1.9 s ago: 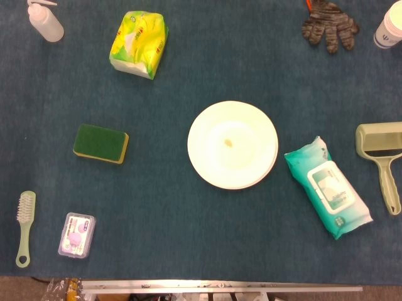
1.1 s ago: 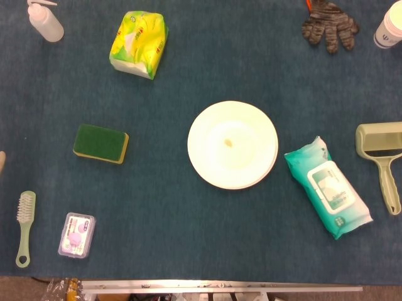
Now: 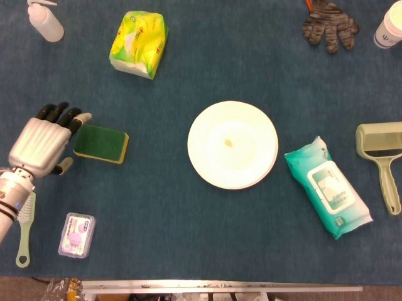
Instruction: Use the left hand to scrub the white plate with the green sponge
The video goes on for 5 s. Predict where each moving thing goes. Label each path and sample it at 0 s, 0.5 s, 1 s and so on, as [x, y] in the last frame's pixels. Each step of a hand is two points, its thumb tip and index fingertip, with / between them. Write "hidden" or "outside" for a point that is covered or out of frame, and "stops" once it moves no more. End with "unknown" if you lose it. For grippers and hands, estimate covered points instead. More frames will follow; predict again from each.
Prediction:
green and yellow sponge: [101, 144] [101, 144] [101, 145] [101, 147] [106, 140] [132, 139] [162, 137] [183, 138] [196, 139] [208, 139] [214, 142]
five-fingered robot hand: [70, 159]/[90, 116] [70, 161]/[89, 120] [78, 159]/[92, 124] [81, 159]/[92, 125] [83, 151]/[98, 116] [108, 149]/[128, 114] [140, 146]/[160, 112] [163, 146]/[182, 114] [178, 147]/[195, 116] [190, 146]/[208, 116] [198, 149]/[216, 119]

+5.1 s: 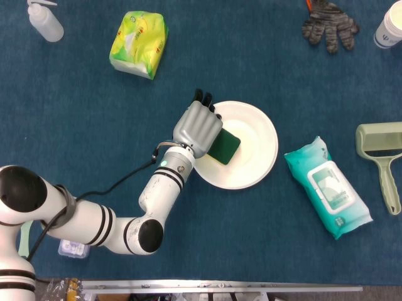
green and yellow sponge: [215, 142] [206, 136] [197, 128] [210, 142] [209, 144] [202, 136] [211, 137] [216, 143] [208, 140] [199, 132] [200, 131]
five-fingered robot hand: [200, 150]/[218, 120] [190, 143]/[209, 114] [182, 135]/[200, 105] [195, 150]/[215, 120] [195, 149]/[215, 122] [186, 141]/[210, 115] [194, 143]/[217, 115] [198, 148]/[224, 122] [191, 143]/[218, 121] [182, 136]/[210, 114] [183, 136]/[212, 114]

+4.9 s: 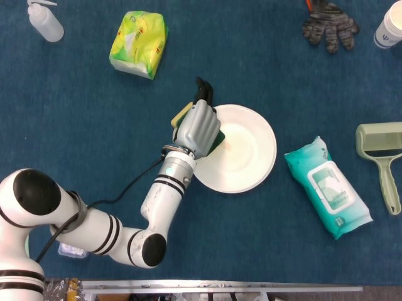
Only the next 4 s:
green and yellow sponge: [198, 130] [207, 138] [200, 132] [190, 122] [172, 124] [155, 131] [145, 128] [141, 127] [141, 127]
five-fingered robot hand: [181, 134]/[210, 112] [190, 142]/[219, 121] [182, 135]/[213, 115] [173, 127]/[203, 105] [157, 130]/[182, 103] [137, 137]/[159, 105] [126, 132]/[147, 92] [106, 124]/[119, 84] [60, 132]/[64, 94]

